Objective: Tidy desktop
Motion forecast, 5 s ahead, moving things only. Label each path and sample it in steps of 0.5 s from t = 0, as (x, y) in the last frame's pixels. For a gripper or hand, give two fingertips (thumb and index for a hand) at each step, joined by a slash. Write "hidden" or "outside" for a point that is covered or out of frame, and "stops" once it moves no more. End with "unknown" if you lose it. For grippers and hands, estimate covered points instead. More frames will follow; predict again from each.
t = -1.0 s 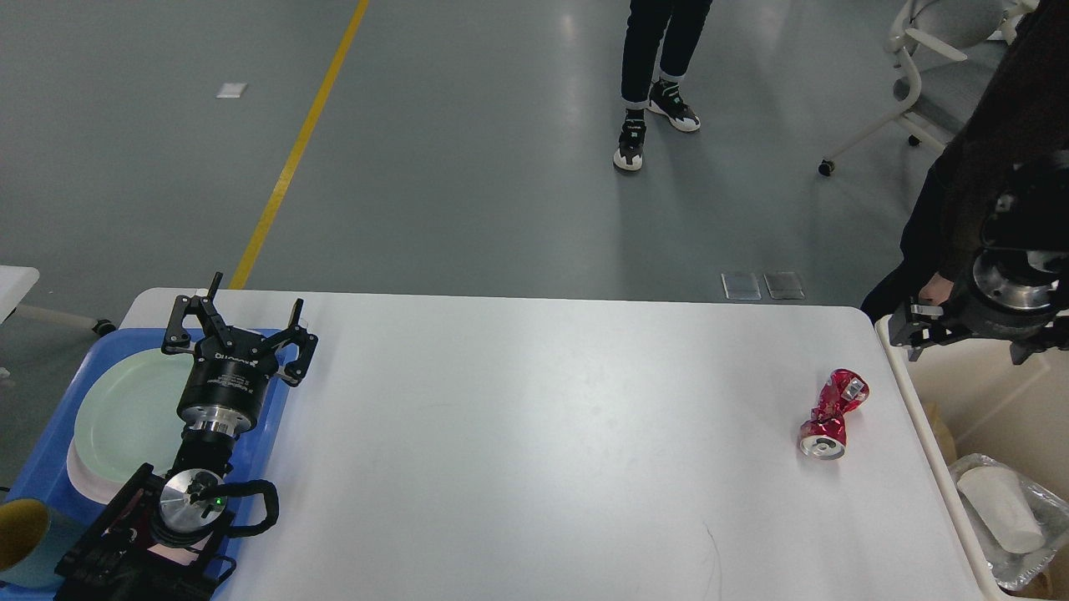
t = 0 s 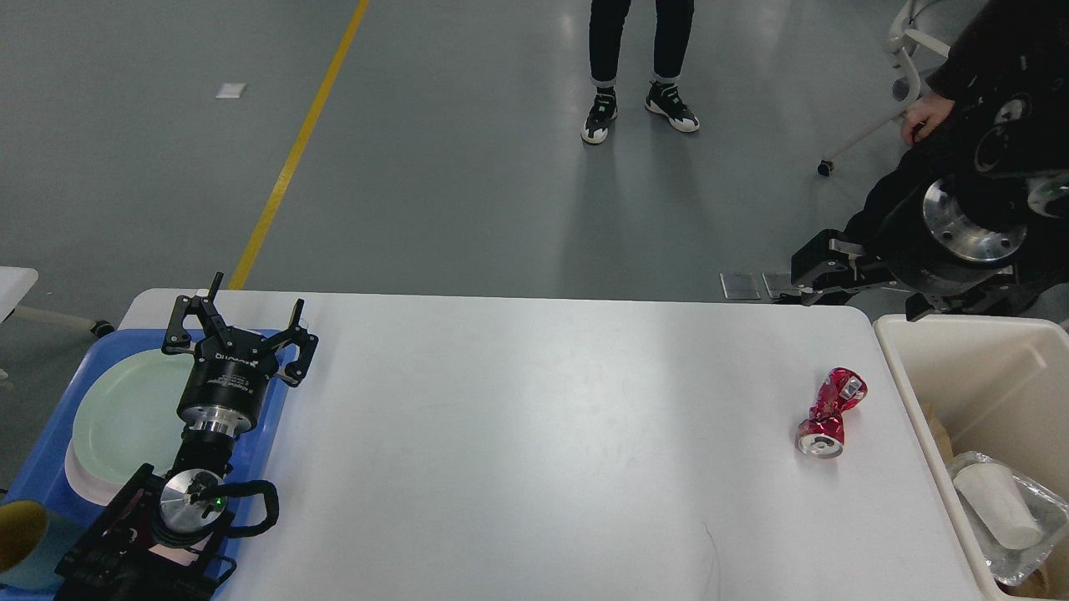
crushed red can: (832, 414) (832, 414) (832, 414) (830, 418) (824, 422) (855, 407) (920, 372) hidden hidden (1066, 481) (1027, 555)
hand on the left: (917, 137)/(905, 140) (842, 99)/(826, 110) (870, 113)/(852, 123) (876, 119)/(858, 129) (865, 128)/(848, 138) (873, 133)/(856, 143) (879, 131)/(862, 139) (888, 142)/(876, 149) (878, 147)/(866, 157) (852, 148)/(832, 160) (869, 167)/(855, 177)
hand on the right: outside (1004, 215)/(1009, 232) (992, 224)/(992, 240) (1006, 229)/(1004, 244) (1019, 234)/(1017, 247) outside outside outside outside (1051, 262)/(1049, 279) (1012, 382)/(1005, 403)
robot's right gripper: (809, 299)/(904, 312) (802, 364)/(872, 383) (798, 401)/(859, 419) (814, 422)/(837, 430) (817, 431)/(817, 431) (845, 417)/(845, 417) (912, 398)/(912, 398) (1036, 407)/(1036, 407) outside (1048, 511)/(1062, 521) (1029, 488)/outside

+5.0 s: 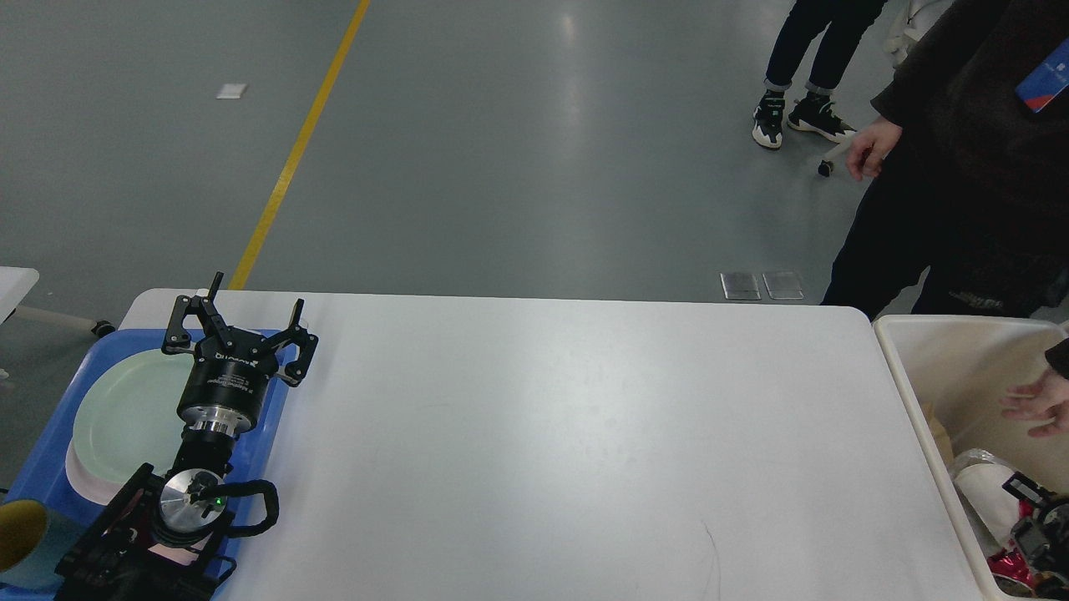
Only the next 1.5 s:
crushed red can: (1024, 561) (1004, 544) (1001, 536) (1007, 536)
foil tray with white paper cup: (1006, 514) (1005, 507) (1015, 483) (1032, 447)
hand on the left: (870, 169)/(857, 179) (896, 156)/(883, 164) (898, 161)/(886, 169) (880, 170)/(869, 179)
hand on the right: (1009, 391)/(1002, 412) outside outside (1042, 381)/(1046, 404)
robot's right gripper: (1029, 488)/outside (1029, 411)/(1063, 477) (1025, 281)/(973, 331) (926, 293)/(854, 324)

